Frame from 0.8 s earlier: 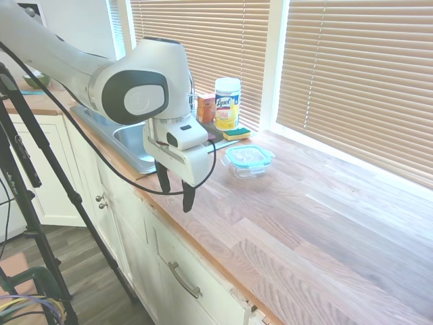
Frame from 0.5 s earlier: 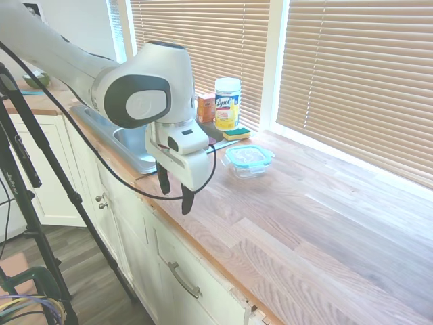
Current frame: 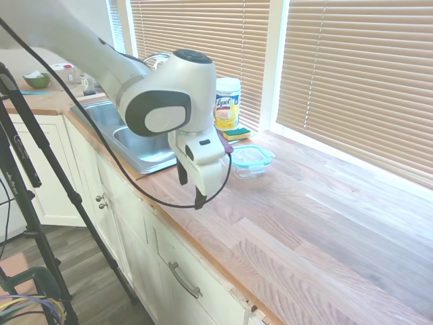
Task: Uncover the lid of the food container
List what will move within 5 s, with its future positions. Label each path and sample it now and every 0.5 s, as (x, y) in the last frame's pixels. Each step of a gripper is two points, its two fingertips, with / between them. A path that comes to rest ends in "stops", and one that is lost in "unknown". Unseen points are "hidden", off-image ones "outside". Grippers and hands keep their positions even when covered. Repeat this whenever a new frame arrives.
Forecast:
gripper: (201, 204)/(188, 183) (231, 192)/(222, 167) (251, 184)/(245, 158) (257, 180)/(252, 155) (256, 179)/(252, 154) (255, 178)/(252, 159) (256, 174)/(254, 163) (260, 164)/(260, 163) (257, 156)/(257, 156) (256, 167)/(256, 166) (256, 174)/(254, 163)

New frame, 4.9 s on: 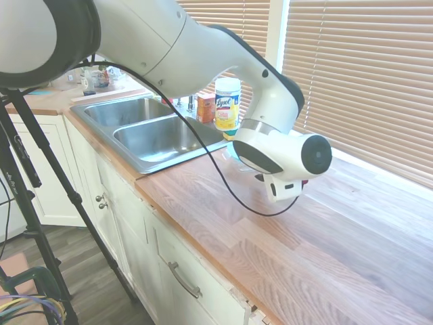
clear lid with teal rim: (247, 150) (247, 150) (247, 150) (247, 150) (247, 150) (247, 149) (246, 150) (233, 138) (221, 128) (223, 130) (231, 137)
gripper: (256, 172)/(255, 163) (254, 174)/(250, 154) (255, 170)/(249, 146) (257, 169)/(252, 146) (256, 165)/(253, 151) (256, 160)/(255, 156) (257, 146)/(256, 145) (244, 122)/(244, 122) (225, 105)/(225, 105) (227, 109)/(227, 109) (237, 111)/(237, 111)

